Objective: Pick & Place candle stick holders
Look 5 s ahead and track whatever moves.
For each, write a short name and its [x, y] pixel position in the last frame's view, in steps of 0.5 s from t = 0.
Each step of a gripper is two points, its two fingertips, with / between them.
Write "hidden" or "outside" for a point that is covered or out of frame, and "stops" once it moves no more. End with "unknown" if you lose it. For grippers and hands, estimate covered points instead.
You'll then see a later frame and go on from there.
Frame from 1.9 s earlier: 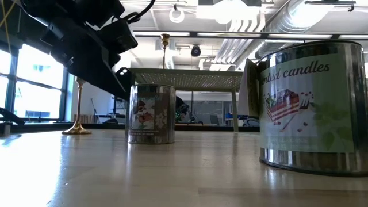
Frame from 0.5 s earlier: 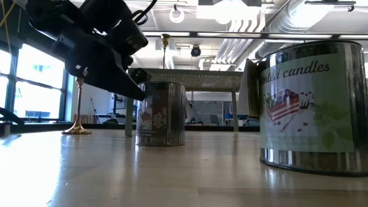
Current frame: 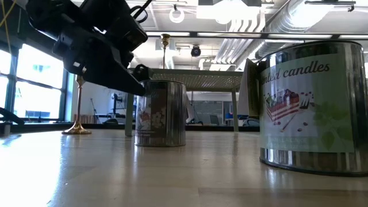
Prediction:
silver candle tin with brown label: [161, 113] [161, 113] [163, 113] [165, 113] [167, 113] [167, 113] [167, 113] [168, 113] [168, 113] stops
robot's left gripper: [162, 99]/[138, 94] [162, 102]/[138, 98] [164, 102]/[143, 98] [165, 102]/[144, 98] [165, 102]/[144, 98] [165, 102]/[144, 98] [165, 102]/[144, 98] [165, 102]/[145, 98] [165, 102]/[145, 98] [167, 98]/[148, 95] [167, 98]/[148, 95]
robot's right gripper: outside outside outside outside outside outside outside [234, 5]/[235, 23] [210, 39]/[213, 53] [201, 47]/[207, 59] [193, 69]/[197, 78]

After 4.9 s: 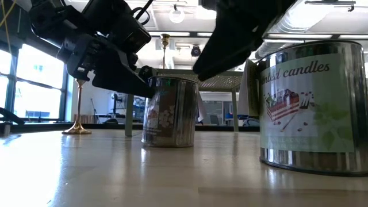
silver candle tin with brown label: [170, 112] [171, 112] [171, 112] [170, 112] [167, 112] [166, 112] [165, 112] [163, 112] [160, 112] stops
robot's right gripper: [194, 68]/[199, 77] [191, 70]/[196, 80] [186, 78]/[191, 88] [181, 80]/[186, 92] [176, 88]/[180, 101] [174, 88]/[179, 101] [173, 87]/[179, 101] [168, 95]/[174, 110] [167, 96]/[174, 110] [162, 99]/[170, 112] [161, 101]/[170, 111]

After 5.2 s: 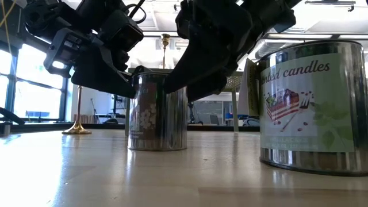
silver candle tin with brown label: [158, 112] [158, 112] [156, 112] [154, 112] [154, 112] [154, 112] [154, 112] [153, 112] [150, 111] [138, 111] [131, 109]
robot's left gripper: [165, 99]/[145, 95] [165, 100]/[145, 95] [164, 102]/[143, 97] [164, 101]/[143, 97] [164, 101]/[143, 96] [164, 101]/[143, 96] [164, 101]/[143, 96] [164, 101]/[143, 96] [161, 98]/[137, 93] [152, 98]/[126, 92] [153, 95]/[110, 89]
robot's right gripper: [160, 101]/[169, 111] [158, 104]/[168, 112] [154, 107]/[164, 114] [154, 107]/[163, 115] [153, 111]/[162, 116] [153, 111]/[162, 116] [153, 111]/[162, 117] [153, 111]/[162, 117] [148, 108]/[159, 114] [140, 100]/[151, 108] [133, 92]/[146, 103]

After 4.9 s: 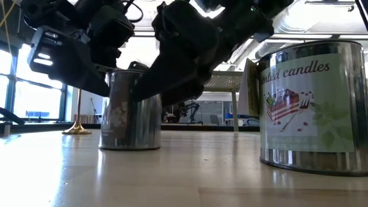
silver candle tin with brown label: [131, 110] [129, 106] [105, 105] [74, 109] stops
robot's left gripper: [154, 96]/[118, 91] [154, 86]/[115, 82] [161, 49]/[124, 40] [156, 38]/[117, 25] [152, 41]/[118, 12] [156, 47]/[130, 22] [154, 51]/[128, 27] [154, 51]/[128, 28] [153, 51]/[128, 28] [152, 54]/[126, 31] [152, 54]/[126, 31]
robot's right gripper: [133, 92]/[145, 103] [132, 89]/[144, 100] [128, 82]/[138, 92] [130, 84]/[137, 91] [131, 69]/[137, 78] [127, 55]/[133, 75] [155, 64]/[165, 73] [184, 14]/[196, 23] [193, 18]/[208, 25] [186, 11]/[202, 25] outside/[209, 15]

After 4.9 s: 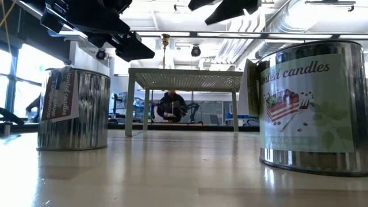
silver candle tin with brown label: [74, 109] [74, 109] [74, 109] [74, 109] [75, 109] [75, 109] [63, 108] [55, 108] [57, 108] [55, 106] [52, 104]
robot's left gripper: [152, 54]/[126, 31] [152, 54]/[126, 31] [112, 71]/[79, 50] [88, 65]/[32, 47] [93, 74]/[45, 61] [103, 84]/[50, 70] [92, 79]/[29, 56] [81, 111]/[8, 94] [99, 105]/[22, 90] [96, 116]/[14, 96] [90, 116]/[16, 96]
robot's right gripper: [193, 6]/[207, 21] outside/[213, 12] [204, 13]/[216, 21] [204, 14]/[216, 22] [202, 10]/[214, 22] stops

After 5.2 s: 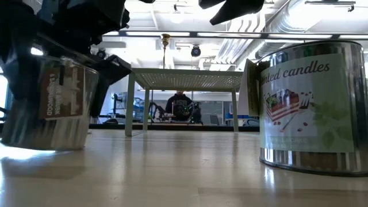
silver candle tin with brown label: [51, 103] [108, 50] [154, 8] hidden hidden hidden hidden hidden hidden hidden hidden
robot's left gripper: [91, 114]/[23, 98] [145, 59]/[111, 59] outside outside outside outside outside outside outside outside outside
robot's right gripper: [203, 5]/[212, 21] outside/[224, 1] outside outside outside outside outside outside outside outside outside

